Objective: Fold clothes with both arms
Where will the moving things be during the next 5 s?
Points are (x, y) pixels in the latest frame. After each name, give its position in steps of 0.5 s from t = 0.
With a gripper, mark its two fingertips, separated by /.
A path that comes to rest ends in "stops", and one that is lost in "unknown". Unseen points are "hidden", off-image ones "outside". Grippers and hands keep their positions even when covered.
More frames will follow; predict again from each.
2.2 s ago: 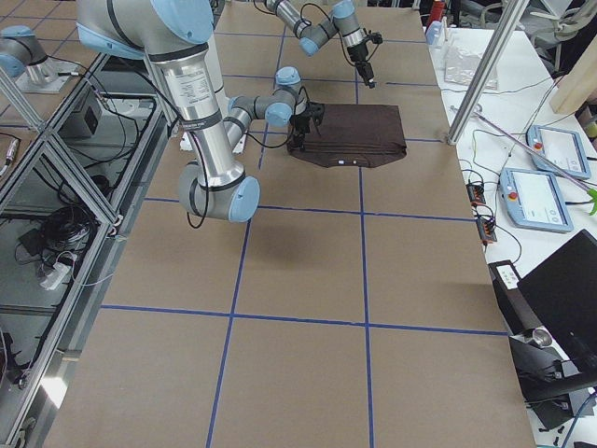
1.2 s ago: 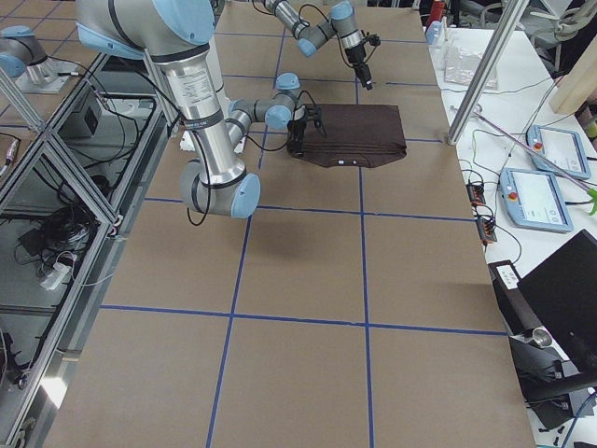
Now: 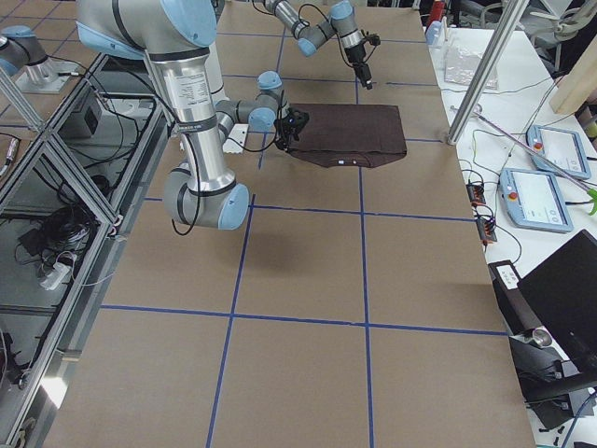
robot's left gripper: (365, 88)/(370, 90) (365, 88)/(370, 90) (365, 88)/(369, 91) (365, 88)/(369, 90) (365, 88)/(369, 90) (363, 86)/(368, 88) (329, 89)/(334, 90) (298, 102)/(303, 104) (290, 103)/(295, 106) (289, 105)/(292, 107) (286, 103)/(286, 103)
robot's right gripper: (297, 141)/(288, 153) (297, 141)/(288, 152) (297, 144)/(288, 154) (297, 147)/(290, 155) (294, 151)/(294, 151) (294, 147)/(294, 147) (291, 140)/(291, 140) (289, 138)/(289, 138) (289, 138)/(289, 138) (289, 139)/(289, 139) (284, 136)/(284, 136)

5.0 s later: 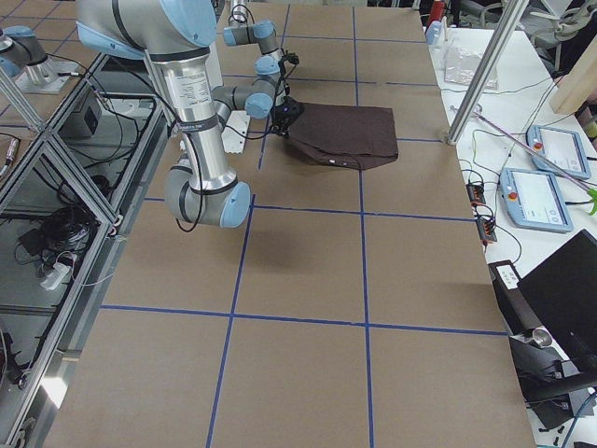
robot's left gripper: (286, 103)/(286, 103) (276, 90)/(276, 90) (308, 82)/(308, 82) (338, 89)/(339, 89) (372, 97)/(375, 99) (379, 82)/(385, 90) (359, 96)/(363, 102) (349, 113)/(349, 115) (349, 123)/(349, 123) (378, 119)/(378, 119) (400, 103)/(400, 103)
robot's right gripper: (284, 136)/(284, 136) (276, 124)/(276, 124) (310, 125)/(310, 125) (344, 136)/(343, 136) (380, 148)/(378, 151) (401, 140)/(395, 156) (394, 141)/(387, 160) (391, 144)/(385, 163) (389, 145)/(382, 164) (387, 146)/(380, 165) (383, 143)/(375, 162)

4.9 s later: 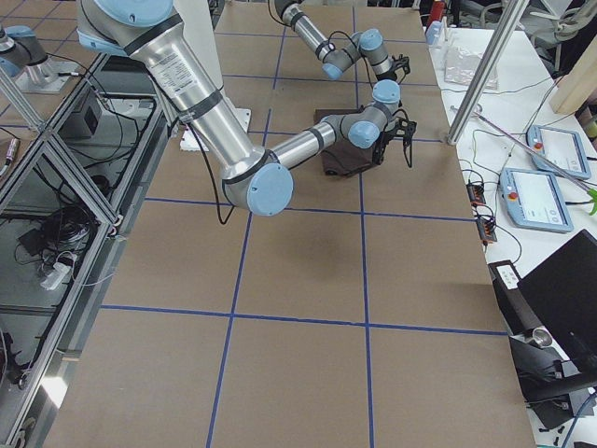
robot's left gripper: (401, 106)/(401, 106) (387, 87)/(387, 87) (393, 28)/(393, 29) outside/(387, 5) (364, 4)/(360, 11) (355, 3)/(351, 9) outside/(338, 6) outside/(336, 0) outside stops
robot's right gripper: (384, 145)/(377, 163) (382, 139)/(374, 158) (401, 176)/(398, 199) (404, 222)/(409, 248) (382, 242)/(389, 271) (378, 253)/(384, 281) (357, 258)/(362, 288) (350, 252)/(350, 284) (346, 252)/(346, 284) (339, 259)/(338, 291) (335, 266)/(334, 297)

